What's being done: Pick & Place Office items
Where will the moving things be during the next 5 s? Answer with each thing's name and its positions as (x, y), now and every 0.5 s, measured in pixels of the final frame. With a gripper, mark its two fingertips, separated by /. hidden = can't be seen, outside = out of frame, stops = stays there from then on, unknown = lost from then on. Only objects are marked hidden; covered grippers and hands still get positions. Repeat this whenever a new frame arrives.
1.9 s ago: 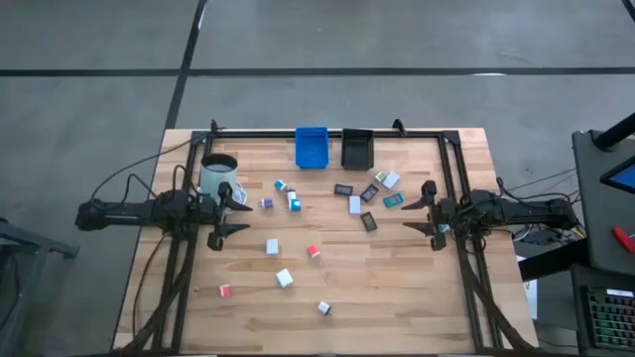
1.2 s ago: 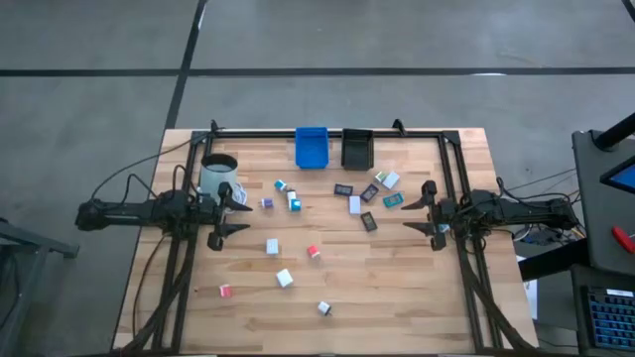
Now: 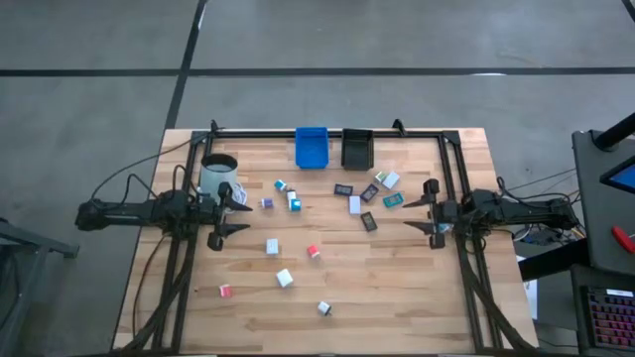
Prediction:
robot's right gripper: (403, 221)/(402, 207) (399, 214)/(399, 201) (404, 202)/(408, 192) (404, 199)/(409, 189) (409, 199)/(415, 189) (416, 197)/(423, 189) (425, 200)/(434, 193) (434, 205)/(445, 200) (435, 210)/(446, 206) (435, 215)/(451, 207) (438, 225)/(449, 212)

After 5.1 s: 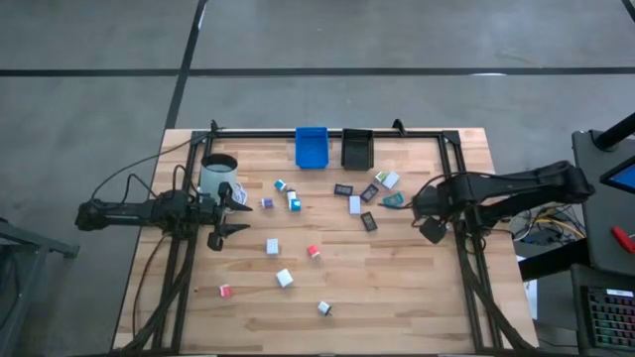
robot's right gripper: (437, 225)/(448, 213) (437, 232)/(447, 219) (438, 234)/(444, 219) (440, 235)/(446, 220) (438, 239)/(443, 224) (438, 235)/(442, 221) (437, 242)/(442, 228) (440, 245)/(445, 232) (438, 243)/(442, 231) (439, 231)/(442, 225) (447, 225)/(447, 225)

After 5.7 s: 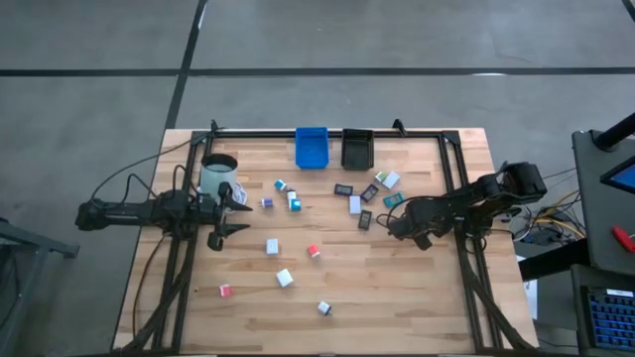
black ink pad: (365, 220) (365, 220) (355, 221) (348, 221) stops
robot's right gripper: (448, 225)/(448, 225) (446, 224)/(446, 224) (427, 230)/(427, 230) (422, 217)/(422, 217) (421, 205)/(421, 205) (434, 195)/(434, 195) (439, 195)/(441, 195) (441, 190)/(447, 189) (435, 191)/(441, 190) stops

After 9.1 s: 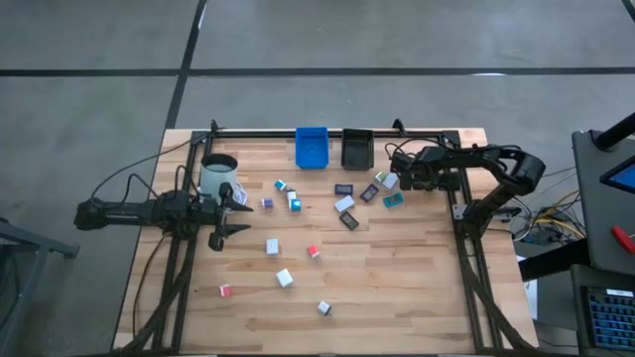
teal and white stamp: hidden hidden hidden hidden hidden (362, 137) (350, 140) (330, 145) (317, 150) (312, 146) (310, 144)
robot's right gripper: (427, 186)/(437, 187) (428, 186)/(436, 186) (429, 186)/(437, 185) (427, 180)/(436, 180) (410, 168)/(417, 167) (373, 141)/(378, 138) (343, 142)/(348, 137) (326, 148)/(330, 142) (313, 151)/(317, 145) stops

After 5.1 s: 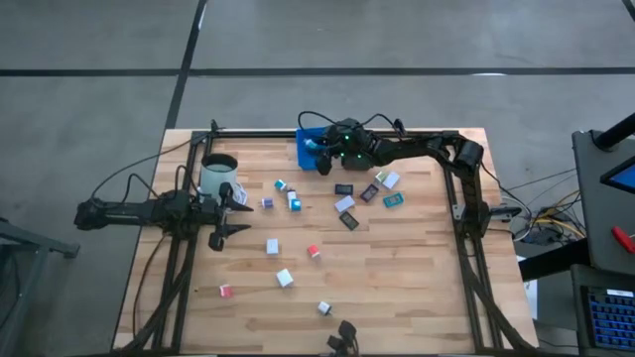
robot's right gripper: (308, 149)/(313, 142) (311, 145)/(315, 137) (354, 158)/(359, 152) (373, 167)/(378, 160) (380, 175)/(384, 168) stops

